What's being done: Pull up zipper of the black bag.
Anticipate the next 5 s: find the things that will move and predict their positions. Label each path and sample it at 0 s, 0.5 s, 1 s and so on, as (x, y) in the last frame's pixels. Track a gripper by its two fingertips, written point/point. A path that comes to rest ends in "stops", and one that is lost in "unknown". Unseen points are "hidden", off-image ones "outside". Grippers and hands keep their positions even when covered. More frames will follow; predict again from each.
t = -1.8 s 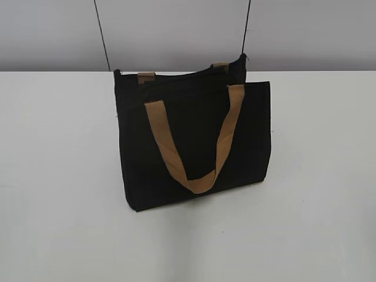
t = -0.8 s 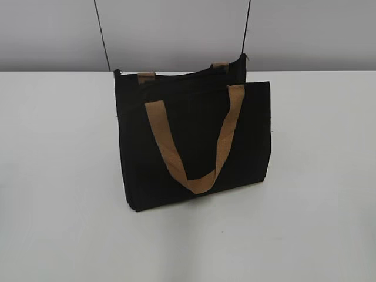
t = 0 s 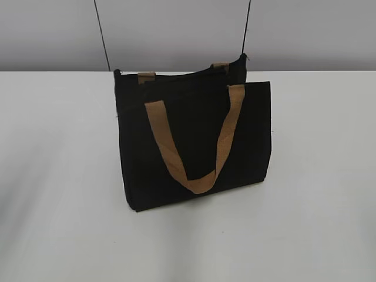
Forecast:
metal zipper pull: hidden hidden hidden hidden hidden (119, 132) (118, 123) (118, 108) (118, 96) (118, 93) (118, 88)
robot's left gripper: outside outside/(10, 94) (61, 130)/(75, 136) (99, 152)/(115, 161) (123, 146)/(136, 158) (131, 149)/(135, 153) (125, 134)/(125, 135) (97, 91)/(97, 91) (91, 75)/(91, 75) (93, 65)/(93, 65) (89, 57)/(89, 57)
robot's right gripper: outside outside outside outside outside outside outside outside outside (322, 180)/(339, 158) (215, 126)/(229, 108)

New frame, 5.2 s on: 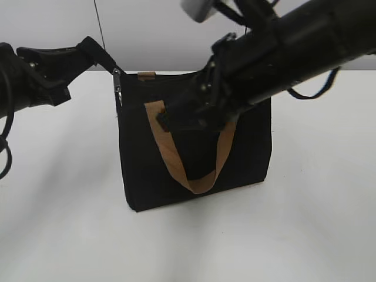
metal zipper pull: (118, 86) (118, 83) (119, 80) (119, 84) (125, 90) (153, 89) (193, 81) (211, 79) (228, 77) stops
robot's left gripper: (89, 55)/(89, 55) (89, 54)/(89, 54) (90, 52)/(90, 52) (89, 56)/(89, 56) (76, 104)/(76, 104) (71, 115)/(71, 115) (67, 122)/(67, 122) (66, 122)/(66, 122) (40, 125)/(64, 129) outside/(14, 144) outside
robot's right gripper: (160, 117)/(175, 100) (123, 112)/(140, 98) (119, 101)/(133, 93) (129, 94)/(129, 94) (140, 91)/(140, 91) (173, 89)/(173, 89) (226, 75)/(226, 75) (251, 72)/(251, 72) (246, 70)/(261, 66) (241, 82)/(257, 73) (268, 119)/(285, 104)

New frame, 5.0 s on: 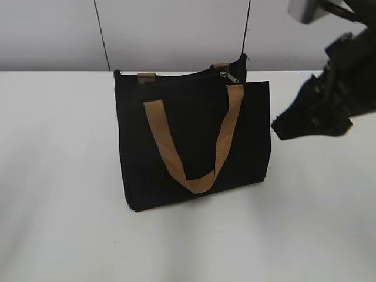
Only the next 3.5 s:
robot's right gripper: (273, 125)/(291, 110) outside outside stops

